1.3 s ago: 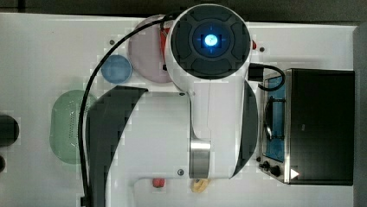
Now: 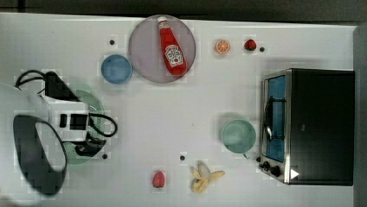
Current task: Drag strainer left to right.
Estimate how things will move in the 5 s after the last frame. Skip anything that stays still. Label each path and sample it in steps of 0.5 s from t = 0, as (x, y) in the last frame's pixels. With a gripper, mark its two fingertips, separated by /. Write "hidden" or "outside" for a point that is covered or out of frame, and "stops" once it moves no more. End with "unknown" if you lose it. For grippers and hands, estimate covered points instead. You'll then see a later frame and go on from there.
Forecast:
green oval strainer: (77, 127) (77, 127) (78, 127) (80, 128) (90, 130) (102, 131) (117, 130) (144, 126) (167, 124) (187, 125) (200, 126)
gripper: (94, 142)/(72, 116) (84, 143)/(74, 116) (75, 132)/(73, 106) (99, 145)/(99, 122) (102, 135)/(102, 113) (121, 136)/(121, 114) (136, 136)/(138, 113) (159, 130)/(161, 108) (183, 131)/(186, 109) (201, 130)/(203, 109) (213, 136)/(214, 114)

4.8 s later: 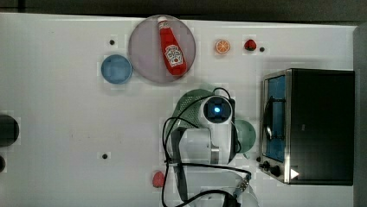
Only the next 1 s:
gripper: (209, 134)/(210, 112) (215, 128)/(213, 104) (228, 111)/(216, 81)

